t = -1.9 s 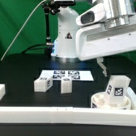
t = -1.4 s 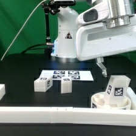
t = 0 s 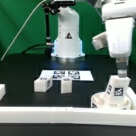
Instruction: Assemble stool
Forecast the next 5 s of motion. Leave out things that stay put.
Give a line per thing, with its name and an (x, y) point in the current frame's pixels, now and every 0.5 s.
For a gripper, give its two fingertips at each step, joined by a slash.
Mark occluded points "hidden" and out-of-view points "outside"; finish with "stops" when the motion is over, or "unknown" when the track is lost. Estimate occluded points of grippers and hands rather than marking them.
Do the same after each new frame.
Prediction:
white stool leg: (117, 91) (117, 91) (117, 91) (117, 90) (117, 90) (118, 91) (118, 91) (119, 91) (121, 91) (119, 91) (119, 90)
gripper: (124, 77)/(123, 73) (126, 81)/(116, 77) (120, 83)/(112, 79) (117, 84)/(113, 81) (113, 84)/(115, 81) (112, 84)/(119, 82) (111, 84)/(121, 82) (110, 84)/(124, 83) (115, 84)/(129, 83) (116, 84)/(128, 83) (117, 82)/(125, 82)

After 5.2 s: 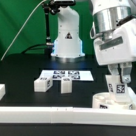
gripper: (118, 82)/(125, 82) (117, 81)/(128, 82) (116, 71)/(132, 69) (115, 71)/outside (114, 72)/outside (118, 72)/outside (120, 72)/outside (125, 76)/(128, 72) (124, 80)/(119, 76) (124, 87)/(115, 80) (122, 88)/(116, 83)

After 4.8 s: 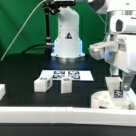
white stool leg: (117, 92) (117, 91) (117, 91) (116, 91) (117, 91) (120, 91) (122, 91) (122, 91) (123, 91) (126, 91) (126, 92)
gripper: (124, 89)/(116, 83) (121, 87)/(117, 84) (114, 87)/(118, 84) (114, 87)/(122, 85) (111, 87)/(123, 86) (114, 87)/(129, 87) (115, 87)/(129, 87) (116, 85)/(128, 87) (117, 85)/(122, 87) (127, 85)/(126, 87) (132, 76)/(135, 81)

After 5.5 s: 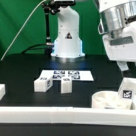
white stool leg: (127, 92) (127, 92) (127, 92) (127, 92) (127, 92) (127, 92) (127, 92) (126, 92) (124, 93) (122, 94) (118, 94)
gripper: (128, 77)/outside (123, 78)/outside (120, 79)/outside (122, 81)/outside (122, 82)/outside (122, 87)/(131, 81) (121, 89)/(126, 82) (122, 87)/(125, 83) (116, 87)/(123, 84) (114, 87)/(126, 85) (111, 87)/(125, 86)

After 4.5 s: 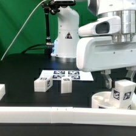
white stool leg: (122, 94) (118, 94) (115, 94) (114, 95) stops
gripper: (114, 87)/(126, 85) (111, 87)/(125, 86) (106, 86)/(121, 86) (92, 78)/(119, 78) (75, 72)/(101, 72) (71, 73)/(97, 73) (50, 77)/(74, 79) (50, 79)/(73, 81) (51, 83)/(73, 85) (55, 83)/(77, 84) (56, 83)/(77, 83)

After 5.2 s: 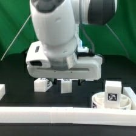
white stool leg: (67, 85) (67, 85) (67, 84) (67, 84) (70, 76) (72, 73) (75, 72) (83, 69) (93, 67) (103, 65) (113, 64)
gripper: (57, 84)/(78, 84) (57, 84)/(77, 85) (59, 86)/(79, 87) (62, 87)/(74, 88) (63, 81)/(74, 81) (67, 74)/(78, 75) (71, 70)/(83, 71) (76, 73)/(87, 74) (85, 68)/(97, 68) (100, 62)/(113, 61) (106, 58)/(119, 56)

